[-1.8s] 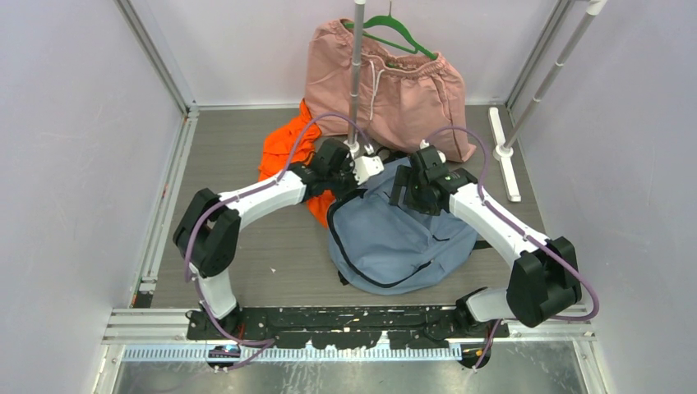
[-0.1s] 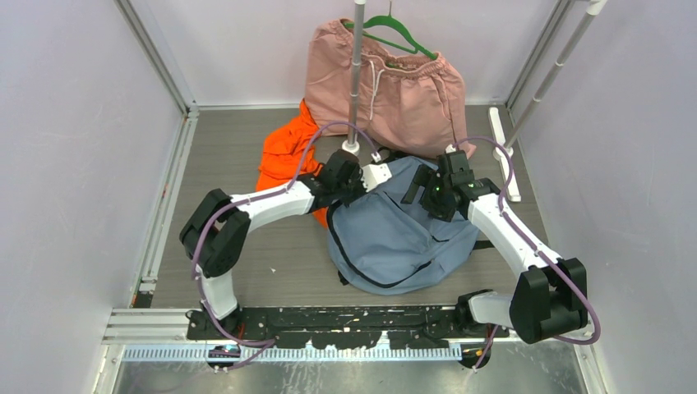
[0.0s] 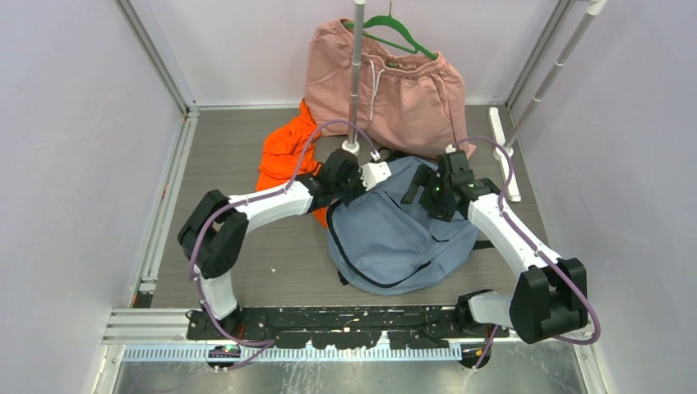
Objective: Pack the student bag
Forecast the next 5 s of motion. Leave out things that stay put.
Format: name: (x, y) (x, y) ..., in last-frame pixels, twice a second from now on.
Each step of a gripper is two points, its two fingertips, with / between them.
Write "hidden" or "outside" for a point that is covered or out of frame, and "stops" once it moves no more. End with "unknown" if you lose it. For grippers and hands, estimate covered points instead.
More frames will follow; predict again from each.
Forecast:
robot's left gripper: (360, 189)/(361, 190) (358, 184)/(358, 185) (354, 188)/(354, 189) (346, 196)/(346, 197) (330, 210)/(330, 211) (329, 239)/(329, 240) (331, 242)/(331, 243) (327, 246)/(328, 246) (331, 246)/(331, 247) (331, 249)/(332, 249) (323, 236)/(340, 260)
robot's right gripper: (403, 201)/(428, 214) (398, 203)/(423, 214) (385, 206)/(403, 208) (388, 201)/(388, 201) (389, 197)/(389, 197) (378, 192)/(393, 201) (352, 199)/(365, 207) (334, 224)/(346, 235) (326, 235)/(336, 247) (327, 241)/(330, 246) (334, 252)/(334, 252)

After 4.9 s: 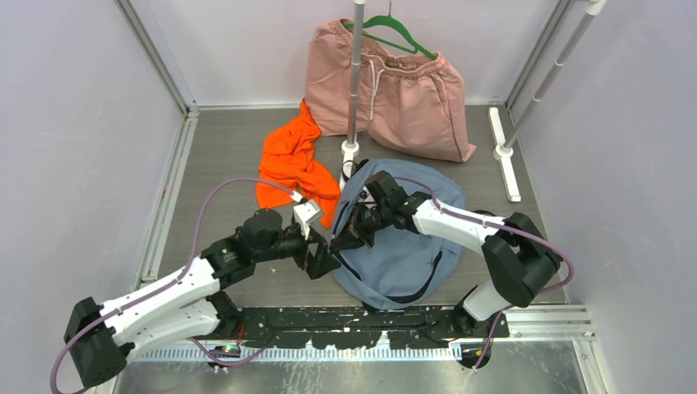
blue backpack: (397, 233) (397, 234) (397, 235) (397, 235) (397, 235) (397, 235) (397, 234) (396, 232) (390, 226) (384, 220) (383, 219)
robot's left gripper: (324, 239)/(341, 262) (319, 208)/(342, 220) (329, 227)/(347, 229) (340, 234)/(341, 234) (334, 229)/(334, 229) (322, 227)/(333, 226) (333, 232)/(347, 231) (334, 222)/(335, 222) (318, 190)/(318, 189) (297, 174)/(315, 165) (311, 234)/(331, 225)
robot's right gripper: (331, 249)/(331, 249) (345, 256)/(345, 256) (346, 254)/(346, 255) (345, 255)/(345, 255) (345, 255)/(345, 255) (345, 259)/(345, 259) (347, 261)/(347, 261) (353, 266)/(354, 266) (366, 268)/(366, 268) (357, 256)/(357, 256) (350, 254)/(350, 254)

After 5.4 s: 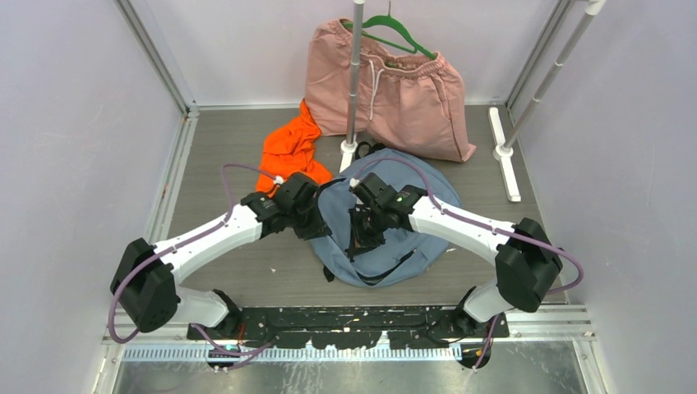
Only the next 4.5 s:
blue backpack: (383, 219) (372, 217) (361, 216) (354, 220) (356, 220) (355, 218) (355, 217) (354, 216) (351, 217) (347, 217)
robot's left gripper: (327, 232)/(329, 232) (295, 212)/(297, 211) (284, 209)/(285, 208) (270, 215)/(283, 207) (273, 231)/(289, 221) (299, 257)/(317, 249) (310, 244)/(311, 244) (301, 237)/(302, 236) (291, 241)/(292, 240) (288, 237)/(289, 237)
robot's right gripper: (350, 254)/(350, 254) (366, 260)/(366, 260) (379, 254)/(379, 254) (366, 261)/(366, 261) (352, 280)/(352, 280) (356, 276)/(356, 276) (360, 267)/(360, 267) (362, 254)/(362, 254) (364, 247)/(364, 247) (378, 239)/(378, 239)

